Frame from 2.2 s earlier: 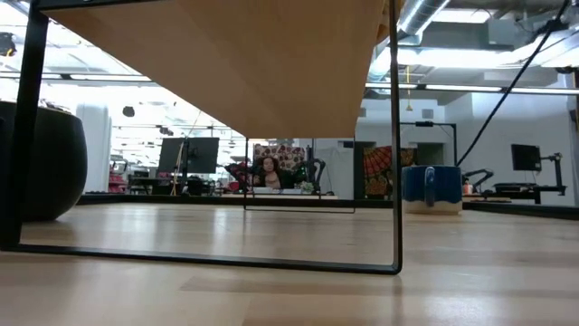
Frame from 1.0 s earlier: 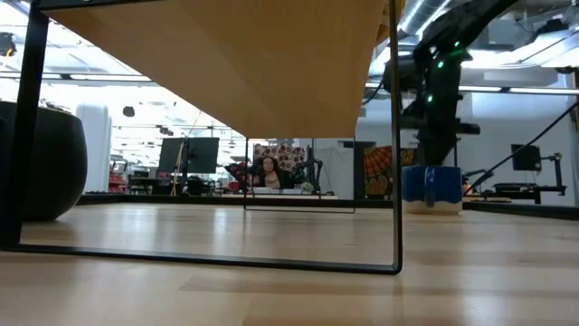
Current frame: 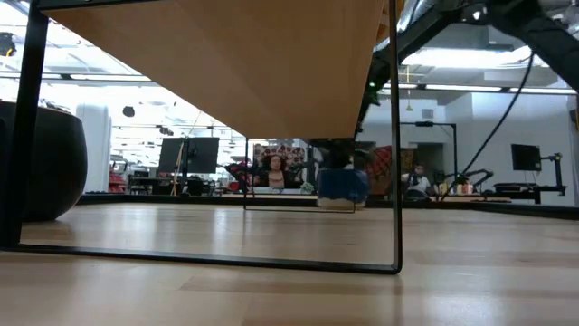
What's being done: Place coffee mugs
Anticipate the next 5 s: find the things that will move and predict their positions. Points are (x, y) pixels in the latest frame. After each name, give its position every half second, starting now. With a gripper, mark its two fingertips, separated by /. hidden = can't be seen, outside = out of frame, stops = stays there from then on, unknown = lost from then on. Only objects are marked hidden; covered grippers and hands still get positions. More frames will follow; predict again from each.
blue mug with cream base: (343, 189) (325, 189) (325, 189) (325, 189) (317, 189) (281, 188) (259, 187) stops
robot's left gripper: outside outside (228, 6)/outside (266, 77)/(266, 77) (258, 75)/(258, 75) (249, 82)/(249, 82) (248, 106)/(248, 106) (255, 137)/(255, 137) (259, 152)/(259, 152) (244, 160)/(244, 160) (237, 147)/(237, 147)
robot's right gripper: (331, 177)/(332, 177) (316, 147)/(316, 147) (369, 132)/(369, 132) (364, 153)/(364, 153) (346, 190)/(346, 191) (301, 184)/(301, 184) (348, 142)/(348, 142) (356, 101)/(357, 101) stops

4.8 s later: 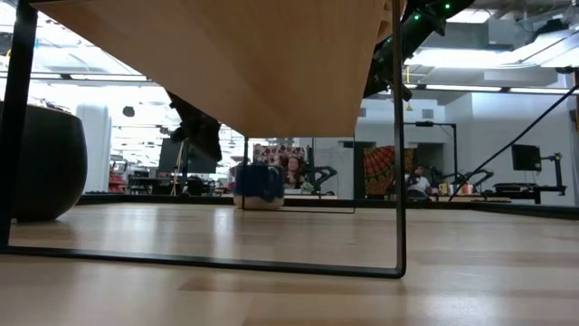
blue mug with cream base: (259, 187) (259, 187) (259, 187) (259, 187) (251, 187) (213, 186) (202, 186) stops
robot's left gripper: (232, 154)/(232, 154) (259, 130)/(259, 130) (271, 140)/(271, 140) (267, 159)/(267, 159) (250, 165)/(250, 165) (205, 163)/(205, 163) (191, 154)/(191, 154) (185, 148)/(185, 148) (196, 142)/(198, 142) (186, 149)/(200, 148) (191, 157)/(205, 156)

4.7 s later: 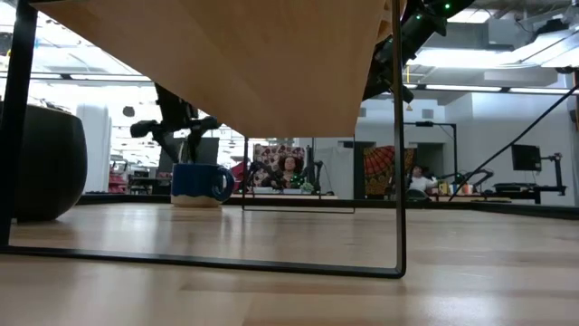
robot's left gripper: (188, 157)/(202, 156) (190, 156)/(204, 156) (182, 156)/(196, 158) (182, 159)/(199, 159) (183, 174)/(196, 172) (183, 144)/(184, 144) (183, 66)/(184, 66) outside (250, 17)/(250, 17) (268, 43)/(268, 43) (273, 54)/(272, 53)

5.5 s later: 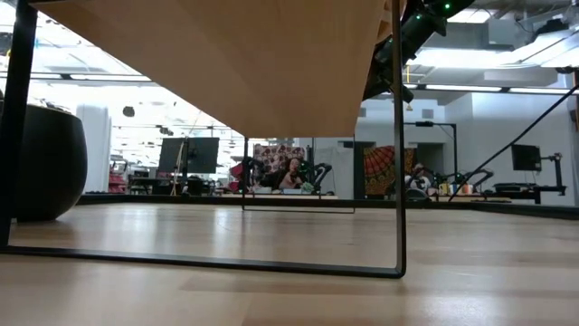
rounded black mug: (34, 162) (34, 162) (34, 162) (34, 162) (26, 125) (22, 102) hidden hidden hidden hidden hidden
robot's left gripper: (275, 54)/(273, 51) (238, 2)/outside (130, 67)/(116, 59) (116, 123)/(95, 116) (91, 145)/(77, 143) (105, 66)/(104, 66) outside outside outside (269, 0)/outside outside

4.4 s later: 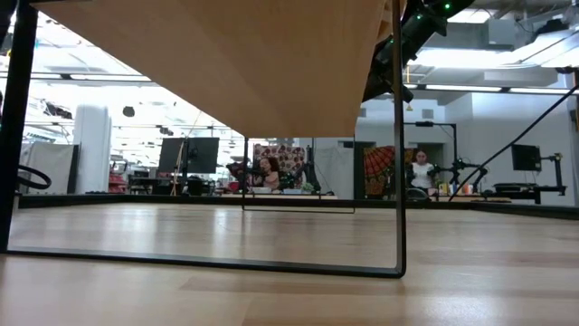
robot's left gripper: outside outside outside outside (204, 15)/(204, 15) (180, 41)/(180, 41) (175, 57)/(175, 57) (173, 79)/(173, 79) (164, 74)/(164, 74) stops
robot's right gripper: (355, 101)/(355, 102) (355, 101)/(355, 102) (355, 101)/(355, 102) (349, 112)/(350, 112) (347, 72)/(347, 73) (371, 38)/(371, 39) (381, 24)/(381, 25) (425, 26)/(425, 27) (467, 6)/(466, 7) (458, 29)/(458, 29) (469, 56)/(468, 57)

